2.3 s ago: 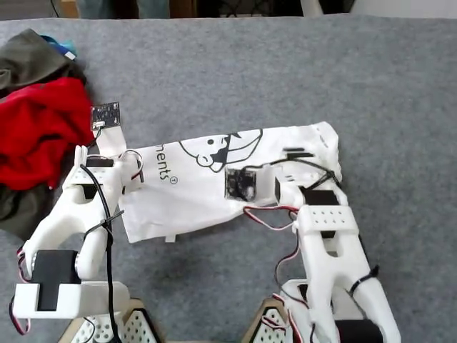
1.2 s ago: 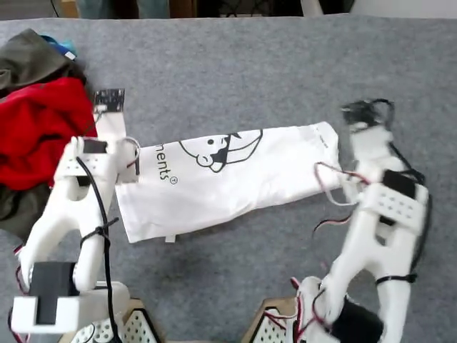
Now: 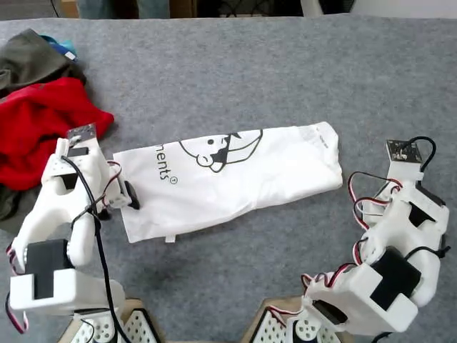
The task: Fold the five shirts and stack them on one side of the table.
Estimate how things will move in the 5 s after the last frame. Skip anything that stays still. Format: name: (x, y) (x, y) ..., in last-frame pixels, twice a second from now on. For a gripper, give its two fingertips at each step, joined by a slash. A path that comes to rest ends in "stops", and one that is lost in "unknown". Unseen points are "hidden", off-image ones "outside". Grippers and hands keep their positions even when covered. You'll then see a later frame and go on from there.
white printed shirt: (224, 179) (214, 181) (208, 182) (232, 175) (249, 172) (264, 170) (269, 169) stops
left gripper: (138, 208)/(104, 217) (122, 208)/(114, 208) (116, 209)/(109, 208) (175, 170)/(170, 170) (238, 170)/(233, 169) (294, 171)/(289, 169) (317, 172)/(304, 169) (291, 151)/(271, 148) (216, 136)/(206, 135) (163, 167)/(155, 168) (141, 180)/(135, 182)
right gripper: (371, 220)/(377, 222) (371, 220)/(377, 222) (372, 220)/(378, 222) (376, 218)/(381, 220) (381, 218)/(386, 221) (386, 218)/(391, 222) (386, 218)/(391, 222) (388, 216)/(393, 220) (368, 198)/(375, 200) (312, 160)/(321, 160) (297, 167)/(306, 166)

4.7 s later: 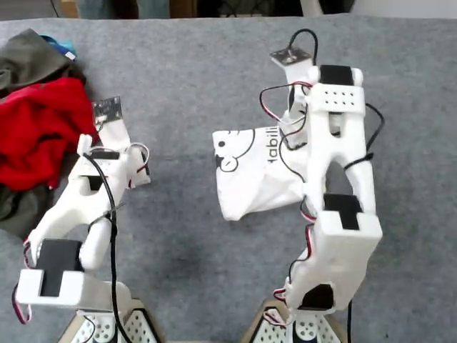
left gripper: (141, 180)/(135, 182) (141, 180)/(135, 182) (141, 180)/(135, 182) (179, 166)/(172, 167) (216, 153)/(209, 152) (230, 155)/(224, 153) (226, 156)/(220, 154) (228, 133)/(221, 132) (225, 136)/(218, 134) (221, 134)/(214, 132) (216, 135)/(210, 133)
right gripper: (290, 145)/(300, 144) (302, 182)/(310, 180) (338, 182)/(345, 181) (331, 180)/(338, 179) (323, 179)/(331, 177) (325, 169)/(332, 168) (327, 179)/(334, 177) (329, 183)/(336, 182) (323, 146)/(331, 144) (318, 140)/(326, 139) (328, 125)/(337, 124)

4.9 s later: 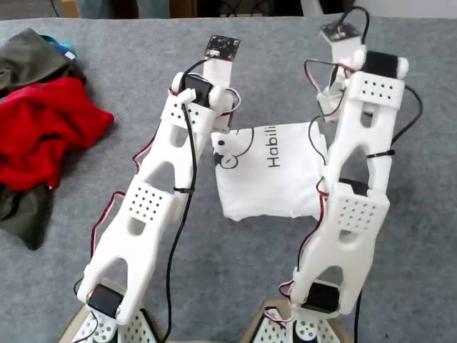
white printed shirt: (273, 171) (273, 171) (273, 171) (272, 170) (272, 170) (272, 170) (272, 170) (272, 170) (269, 166) (277, 146) (308, 124)
left gripper: (218, 133)/(212, 131) (208, 142)/(201, 140) (201, 171)/(193, 169) (205, 169)/(195, 167) (210, 166)/(198, 164) (211, 165)/(198, 163) (217, 158)/(200, 157) (234, 148)/(213, 152) (229, 147)/(218, 149) (233, 131)/(227, 131) (263, 113)/(257, 113)
right gripper: (327, 119)/(336, 119) (332, 149)/(345, 148) (316, 198)/(338, 199) (305, 198)/(327, 199) (293, 198)/(315, 199) (294, 198)/(313, 196) (294, 197)/(313, 195) (294, 197)/(313, 195) (294, 196)/(313, 194) (302, 173)/(320, 174) (340, 145)/(357, 150)

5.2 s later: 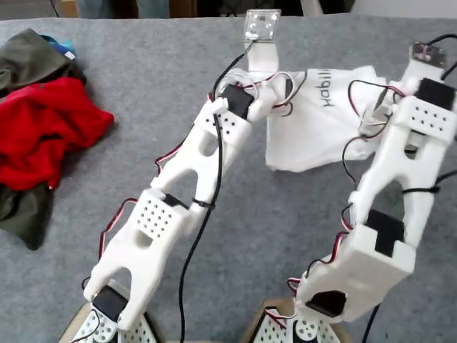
white printed shirt: (325, 117) (303, 122) (280, 126) (269, 127) (267, 127) (264, 126) (258, 125) (256, 124) (262, 120) (283, 121) (313, 126)
left gripper: (280, 108)/(274, 108) (254, 115)/(248, 116) (228, 123)/(222, 123) (215, 125)/(210, 126) (214, 124)/(208, 125) (212, 125)/(206, 125) (210, 125)/(204, 126) (211, 124)/(205, 124) (218, 119)/(212, 119) (237, 119)/(230, 120) (264, 122)/(255, 124)
right gripper: (363, 136)/(378, 141) (339, 141)/(355, 146) (315, 145)/(331, 150) (302, 147)/(319, 151) (299, 146)/(316, 149) (291, 139)/(307, 141) (277, 127)/(293, 129) (279, 129)/(296, 130) (287, 125)/(303, 127) (311, 126)/(327, 130) (346, 132)/(361, 138)

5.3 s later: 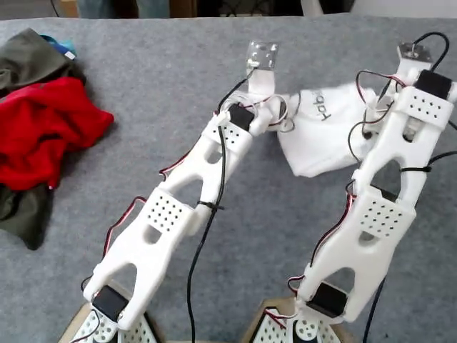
red shirt: (45, 130) (45, 130) (45, 130) (45, 130) (46, 130) (52, 131) (113, 157) (114, 161) (113, 163) (117, 162) (130, 164)
left gripper: (281, 124)/(270, 126) (248, 98)/(228, 107) (152, 66)/(131, 77) outside (6, 140)/(0, 144) (30, 123)/(24, 126) (144, 168)/(137, 170) (88, 183)/(77, 190) (43, 211)/(32, 219) (26, 239)/(18, 244) (29, 236)/(20, 241)
right gripper: (367, 136)/(382, 142) (368, 138)/(383, 144) (363, 152)/(378, 159) (348, 109)/(364, 114) (336, 97)/(351, 101) (346, 82)/(361, 86) (354, 91)/(371, 96) (282, 135)/(299, 133) (209, 177)/(226, 169) (179, 189)/(192, 181) (236, 173)/(250, 169)

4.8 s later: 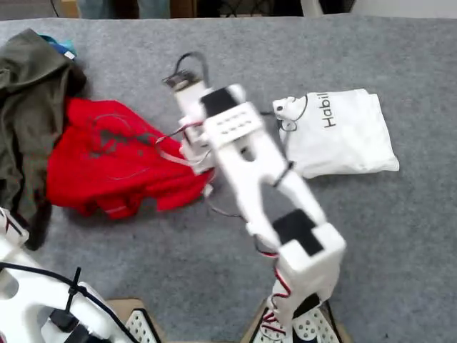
red shirt: (125, 161) (136, 166) (136, 166) (136, 166) (136, 166) (131, 162) (101, 159) (40, 172) (36, 187) stops
left gripper: (25, 239)/(17, 244) (44, 230)/(33, 236) (109, 220)/(93, 226) (204, 229)/(180, 230) (222, 237)/(205, 232) (192, 205)/(184, 204) (146, 163)/(140, 161) outside outside outside outside
right gripper: (200, 171)/(208, 167) (273, 177)/(292, 174) (283, 185)/(299, 182) (322, 167)/(337, 168) (341, 162)/(355, 166) (343, 161)/(357, 164) (326, 161)/(340, 163) (255, 163)/(270, 159) (167, 171)/(180, 161) (109, 173)/(120, 162) (67, 182)/(76, 169)

